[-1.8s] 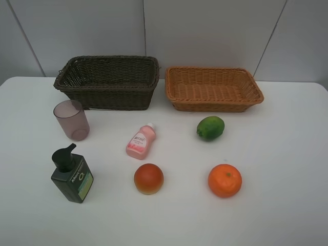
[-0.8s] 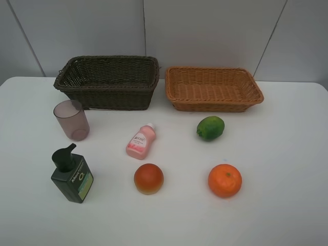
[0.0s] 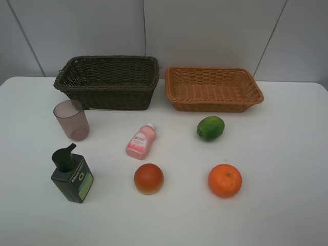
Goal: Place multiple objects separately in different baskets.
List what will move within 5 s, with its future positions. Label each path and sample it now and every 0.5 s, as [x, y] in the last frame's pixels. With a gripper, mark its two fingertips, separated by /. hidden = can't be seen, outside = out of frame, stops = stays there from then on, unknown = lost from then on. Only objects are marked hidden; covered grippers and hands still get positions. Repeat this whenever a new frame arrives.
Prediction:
green lime: [211, 128] [211, 128] [211, 128] [211, 128] [211, 128] [210, 128] [209, 129] [210, 124] [217, 111] [215, 83] [211, 79]
right gripper: outside [260, 123]/[304, 121] [219, 122]/[259, 127] [194, 118]/[230, 129] [192, 118]/[226, 131] [192, 127]/[223, 139] [194, 131]/[220, 140] [196, 128]/[222, 135] [202, 120]/[231, 115] [202, 90]/[227, 86] [199, 86]/[221, 82]

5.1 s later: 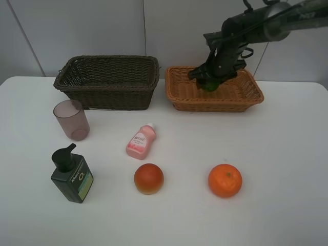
green lime: [210, 82] [189, 81] [183, 82] [182, 84] stops
orange: [225, 180] [225, 180] [225, 180] [225, 180] [225, 180] [225, 180] [225, 180] [225, 176] [225, 172] [225, 155] [228, 108]
right gripper: [199, 89]/[220, 85] [198, 85]/[226, 79] [201, 108]/[235, 104] [205, 140]/[245, 140] [209, 168]/[253, 171] [206, 177]/[249, 181] [203, 186]/[245, 189] [204, 183]/[244, 185] [205, 181]/[242, 182] [206, 165]/[240, 164] [211, 116]/[241, 114]

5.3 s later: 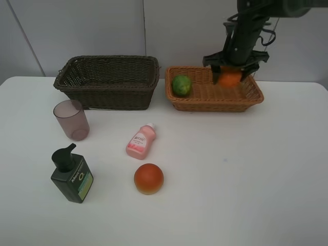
orange: [230, 77] [222, 82] [215, 86] [214, 87] [214, 87] [214, 87] [214, 87] [214, 87] [214, 87] [214, 87] hidden
right gripper: [215, 84]/[242, 81] [211, 86]/[240, 81] [207, 87]/[238, 81] [181, 100]/[214, 89] [154, 135]/[194, 126] [136, 159]/[179, 153] [128, 167]/[172, 168] [127, 173]/[168, 176] [130, 178]/[165, 181] [133, 182]/[163, 186] [134, 180]/[165, 182]

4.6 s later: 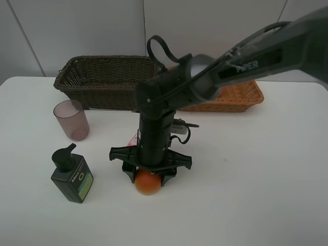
red-yellow peach: [148, 179] [150, 175] [168, 154] [199, 113] [226, 84] [237, 81] [238, 87] [241, 89] stops
right gripper: [133, 182]/[163, 186] [134, 179]/[165, 181] [153, 160]/[183, 160] [185, 118]/[213, 116] [214, 86]/[239, 84] [226, 83]/[249, 82] [223, 89]/[250, 88] [225, 86]/[257, 86] [246, 75]/[287, 76] [300, 63]/[327, 64] outside

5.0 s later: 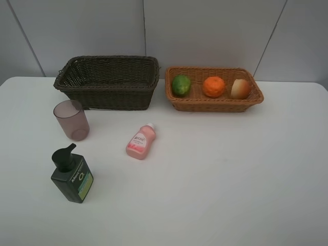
left gripper: outside outside outside outside outside outside outside outside [62, 111]/[90, 125] [69, 118]/[95, 132] [73, 123]/[92, 134]

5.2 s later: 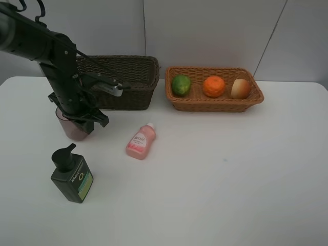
translucent mauve cup: [73, 121] [72, 101] [72, 80] [71, 60] [76, 66] [81, 73] [85, 76] [88, 77] stops
left gripper: [75, 125]/[89, 134] [74, 104]/[90, 113] [73, 83]/[91, 91] [72, 63]/[91, 70] [76, 68]/[94, 73] [81, 74]/[96, 78] [88, 76]/[107, 79] [98, 73]/[123, 79] [112, 76]/[143, 83] [124, 112]/[156, 121] [128, 124]/[158, 133]

